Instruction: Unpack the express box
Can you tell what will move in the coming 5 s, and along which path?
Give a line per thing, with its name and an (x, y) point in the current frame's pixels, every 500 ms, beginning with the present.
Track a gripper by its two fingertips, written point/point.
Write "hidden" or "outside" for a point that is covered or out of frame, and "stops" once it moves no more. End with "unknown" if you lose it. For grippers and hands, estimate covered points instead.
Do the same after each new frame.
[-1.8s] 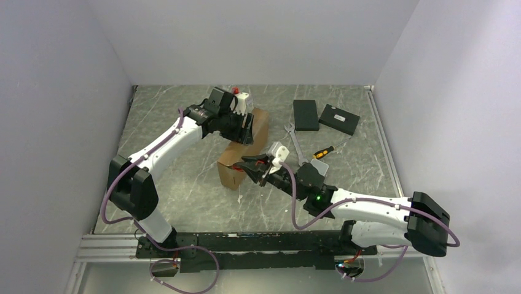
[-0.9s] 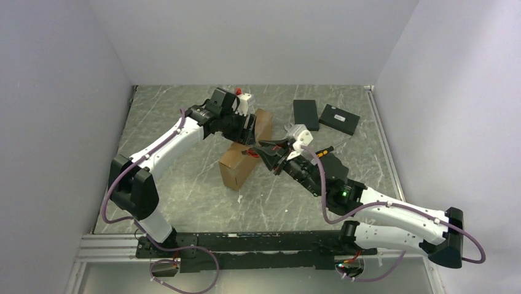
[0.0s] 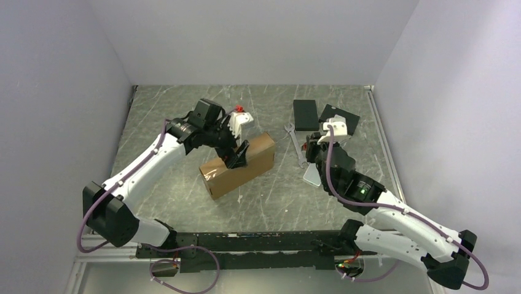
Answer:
red utility knife: (309, 148) (305, 149) (296, 142) (288, 145) (286, 147) (285, 147) (284, 146) (284, 145) (282, 149) (282, 153) (282, 155)
robot's left gripper: (237, 147)/(247, 164) (249, 142)/(261, 156) (256, 154)/(262, 168) (252, 154)/(258, 168) stops
robot's right gripper: (309, 135)/(314, 135) (303, 135)/(308, 135) (297, 129)/(302, 128) (283, 133)/(288, 132) (281, 136)/(286, 134) (280, 134)/(285, 133) (280, 134)/(284, 133) (280, 133)/(285, 132) (277, 136)/(282, 135) (278, 143)/(282, 142) (278, 144)/(283, 143)

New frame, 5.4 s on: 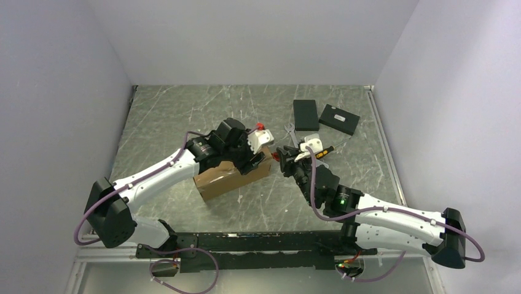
brown cardboard box: (233, 173) (235, 172) (236, 170) (235, 165) (234, 161) (233, 161) (231, 160) (227, 157) stops
red utility knife: (282, 158) (287, 148) (293, 147) (294, 158) (294, 169) (289, 172) (284, 174) stops
robot's left gripper: (249, 152)/(257, 166) (253, 151)/(260, 164) (250, 148)/(258, 160) (230, 137)/(237, 133) (229, 138)/(235, 132) (227, 137)/(234, 132) (225, 137)/(232, 131) (224, 131)/(236, 131) (223, 133)/(243, 137) (224, 142)/(245, 151) (201, 145)/(214, 140)
robot's right gripper: (278, 148)/(283, 146) (279, 141)/(284, 140) (307, 133)/(312, 133) (291, 158)/(296, 157) (291, 166)/(295, 164) (289, 168)/(295, 165) (280, 164)/(293, 159) (249, 164)/(266, 161) (242, 163)/(257, 164) (244, 163)/(256, 165) (247, 166)/(261, 166)

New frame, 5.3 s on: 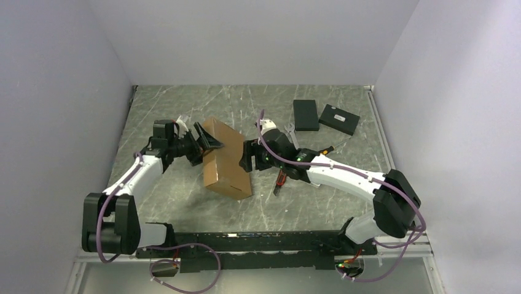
brown cardboard box: (225, 158) (218, 163) (211, 168) (228, 166) (232, 165) (231, 165) (231, 165) (231, 165) (231, 165) (231, 165) (227, 167)
robot's left gripper: (211, 157)/(222, 145) (178, 159)/(198, 150) (179, 176)/(192, 162) (203, 173)/(216, 162) (203, 176)/(211, 169) (201, 178)/(208, 172) (202, 180)/(207, 176) (202, 180)/(204, 179) (202, 183)/(208, 178) (206, 184)/(210, 181) (205, 183)/(205, 183)
robot's right gripper: (240, 163)/(257, 158) (232, 170)/(248, 164) (228, 170)/(244, 164) (242, 167)/(260, 162) (247, 166)/(265, 160) (248, 166)/(265, 160) (248, 166)/(265, 160) stops

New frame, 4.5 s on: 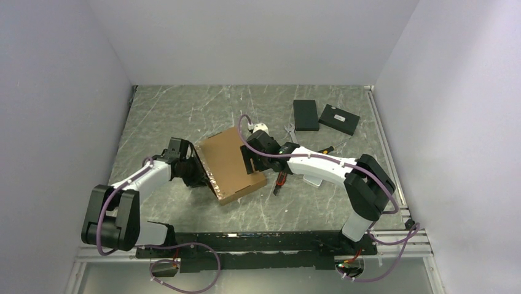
brown cardboard box: (231, 165) (227, 167) (224, 159) (217, 147) (208, 143) (205, 142) (203, 142) (205, 140) (210, 139) (209, 141) (208, 143)
robot's left gripper: (206, 184)/(210, 181) (205, 181)/(205, 181) (202, 167)/(202, 167) (197, 154)/(197, 154) (194, 149)/(194, 149) (193, 149)/(193, 149) (192, 147)/(192, 147) (195, 144)/(195, 144) (197, 136)/(197, 136) (195, 131)/(195, 131) (189, 132)/(189, 132)
robot's right gripper: (248, 167)/(266, 161) (252, 165)/(268, 162) (252, 164)/(269, 161) (250, 160)/(267, 158) (219, 158)/(237, 152) (214, 155)/(229, 153) (218, 153)/(231, 153) (219, 153)/(232, 154) (228, 152)/(240, 154) (236, 166)/(248, 168) (250, 167)/(265, 167)

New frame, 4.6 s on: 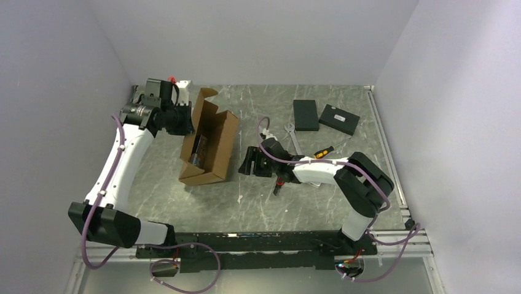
slim purple package: (199, 152) (199, 152) (203, 155) (204, 155) (204, 155) (208, 158) (213, 162) (216, 164) (217, 164) (219, 162) (224, 157)
robot's left gripper: (194, 132)/(194, 132) (188, 129)/(188, 129) (188, 125)/(188, 125) (190, 127)/(190, 127) (190, 126)/(190, 126) (186, 125)/(186, 125) stops
robot's right gripper: (239, 170)/(253, 172) (247, 160)/(262, 160) (221, 154)/(236, 154) (209, 148)/(225, 152) (201, 150)/(220, 155) (200, 148)/(220, 152) (219, 146)/(239, 150) (218, 147)/(237, 157) (221, 150)/(236, 159) (224, 152)/(233, 156) (223, 140)/(233, 143)

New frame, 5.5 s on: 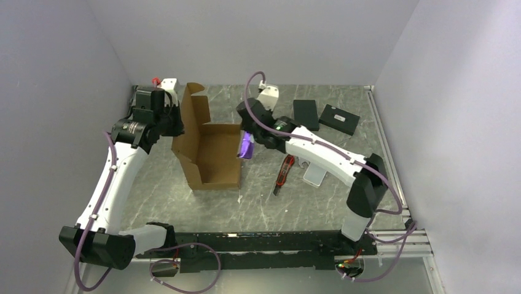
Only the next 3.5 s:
slim purple package: (247, 141) (275, 142) (275, 139) (275, 136) stops
robot's left gripper: (181, 126)/(183, 126) (179, 131)/(191, 131) (179, 132)/(197, 132) (178, 122)/(197, 123) (164, 114)/(189, 116) (149, 106)/(177, 114) (121, 115)/(154, 132) (107, 119)/(144, 137)
robot's right gripper: (247, 119)/(257, 121) (271, 131)/(281, 131) (271, 130)/(280, 129) (266, 126)/(281, 124) (269, 122)/(289, 119) (310, 98)/(339, 98) (388, 119)/(414, 114) (395, 122)/(421, 119)

